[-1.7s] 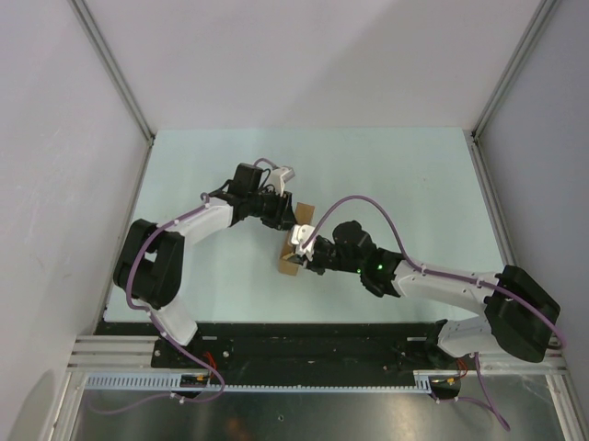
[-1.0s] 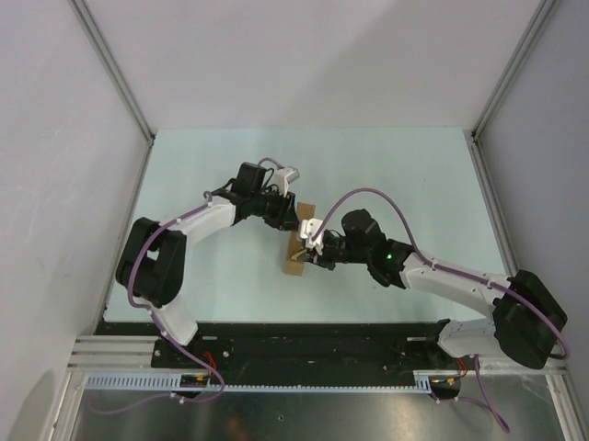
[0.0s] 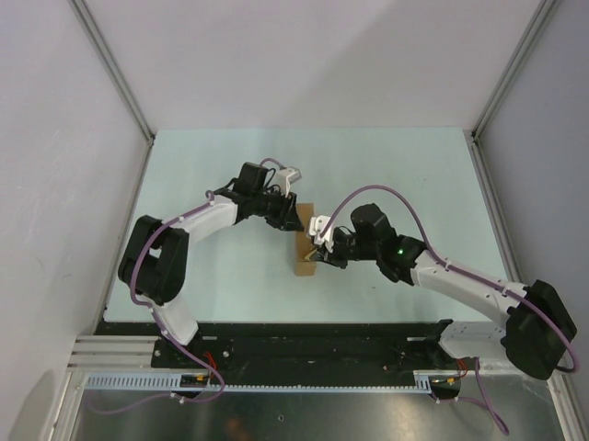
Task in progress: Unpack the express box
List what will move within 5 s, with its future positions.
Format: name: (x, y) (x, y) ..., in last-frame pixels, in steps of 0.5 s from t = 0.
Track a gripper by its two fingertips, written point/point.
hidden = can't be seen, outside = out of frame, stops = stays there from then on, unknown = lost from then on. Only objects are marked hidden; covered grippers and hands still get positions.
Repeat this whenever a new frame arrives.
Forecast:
brown cardboard box: (305, 239) (305, 239) (301, 238) (298, 237) (298, 237) (298, 237) (298, 237) (284, 233) (272, 232) (271, 229) (282, 234)
yellow utility knife: (323, 251) (334, 247) (349, 233) (362, 229) (372, 238) (376, 241) (376, 241) hidden hidden hidden hidden
robot's left gripper: (296, 226)/(301, 229) (297, 226)/(302, 229) (293, 224)/(298, 227) (293, 206)/(299, 210) (254, 178)/(269, 178) (220, 172)/(248, 164) (267, 209)/(293, 213) (258, 213)/(285, 217) (247, 220)/(269, 219) (253, 222)/(264, 219) (265, 238)/(276, 232)
robot's right gripper: (312, 255)/(312, 252) (319, 254)/(319, 251) (342, 224)/(343, 222) (359, 228)/(361, 228) (367, 228)/(383, 237) (382, 216)/(409, 229) (322, 229)/(334, 230) (285, 226)/(307, 222) (294, 227)/(318, 222) (291, 232)/(312, 226) (294, 229)/(316, 224)

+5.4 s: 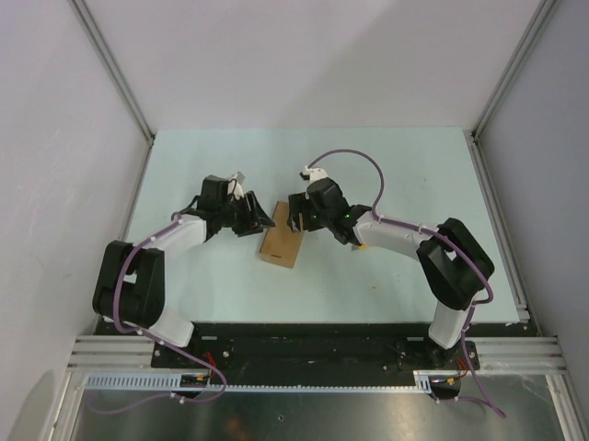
robot's left gripper: (263, 229)/(274, 224) (264, 226)/(269, 224) (264, 223)/(268, 222) (266, 222)/(275, 219) (268, 223)/(273, 222) (267, 223)/(269, 223) (262, 225)/(265, 224) (257, 231)/(259, 231) (253, 233)/(258, 232) (249, 237)/(252, 236) (265, 251)/(266, 250)
robot's right gripper: (290, 222)/(310, 217) (291, 230)/(310, 225) (292, 229)/(306, 225) (292, 229)/(306, 226) (292, 229)/(306, 226) (292, 229)/(306, 226) (291, 228)/(304, 226) (292, 228)/(304, 226) (293, 226)/(310, 223) (300, 221)/(318, 217) (274, 219)/(300, 208)

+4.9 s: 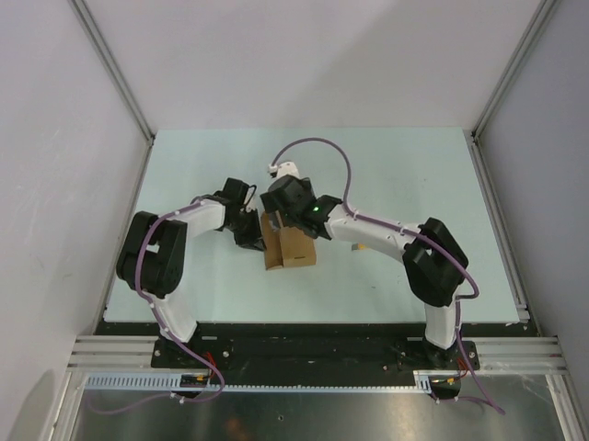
brown cardboard box: (287, 238) (295, 243) (295, 241) (300, 232) (303, 228) stops
robot's left gripper: (264, 249)/(265, 249) (274, 262)/(277, 261) (276, 266)/(277, 265) (277, 268)/(279, 267) (271, 259)/(273, 258) (266, 246)/(270, 244) (275, 244)/(282, 238) (282, 236)/(282, 236) (279, 221)/(279, 221) stops
robot's right gripper: (277, 217)/(303, 207) (281, 236)/(305, 222) (293, 237)/(312, 225) (303, 222)/(321, 217) (310, 217)/(328, 216) (319, 214)/(335, 216) (320, 213)/(334, 217) (322, 212)/(337, 216) (330, 207)/(349, 211) (315, 207)/(336, 202) (309, 220)/(325, 216)

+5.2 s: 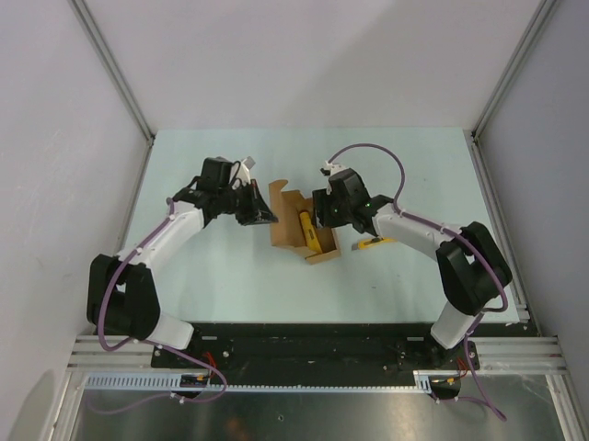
yellow tube: (310, 232) (317, 240) (317, 243) (302, 236) (303, 237) (306, 240) (308, 241) (310, 238) (316, 212) (353, 195) (362, 204)
robot's left gripper: (277, 219)/(277, 219) (271, 228)/(271, 228) (273, 229)/(273, 229) (274, 221)/(274, 221) (272, 222)/(272, 222) (268, 225)/(268, 225) (264, 228)/(264, 228) (263, 228)/(263, 228) (264, 226)/(264, 226) (263, 222)/(263, 222) (263, 218)/(264, 218)
robot's right gripper: (313, 222)/(329, 218) (322, 224)/(338, 222) (309, 202)/(330, 199) (300, 218)/(315, 215) (299, 233)/(313, 230) (299, 234)/(314, 230) (303, 234)/(313, 231) (302, 231)/(310, 229) (308, 192)/(316, 192) (350, 181)/(358, 183) (369, 197)/(378, 199)

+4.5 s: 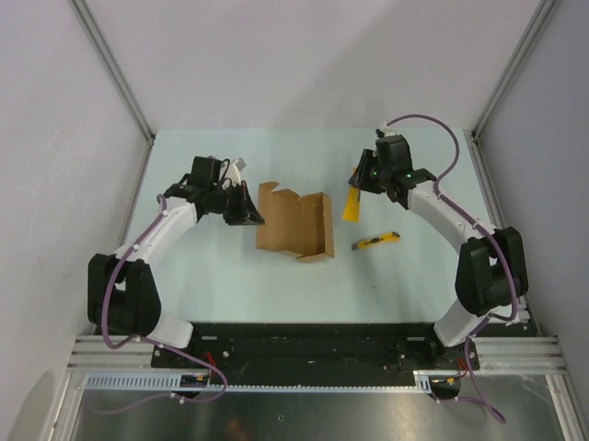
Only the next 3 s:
brown cardboard box: (294, 225) (294, 225) (293, 225) (291, 226) (281, 227) (270, 232) (269, 232)
yellow tube: (353, 196) (362, 204) (370, 212) stops
robot's left gripper: (263, 222)/(263, 222) (263, 218)/(264, 218) (262, 217)/(267, 216) (259, 217)/(267, 214) (239, 210)/(265, 204) (210, 190)/(241, 185) (169, 153)/(205, 149)
robot's right gripper: (350, 182)/(358, 183) (369, 197)/(378, 199) (363, 184)/(388, 191) (353, 173)/(383, 177) (355, 192)/(387, 196) (389, 173)/(424, 179) (425, 138)/(464, 148)

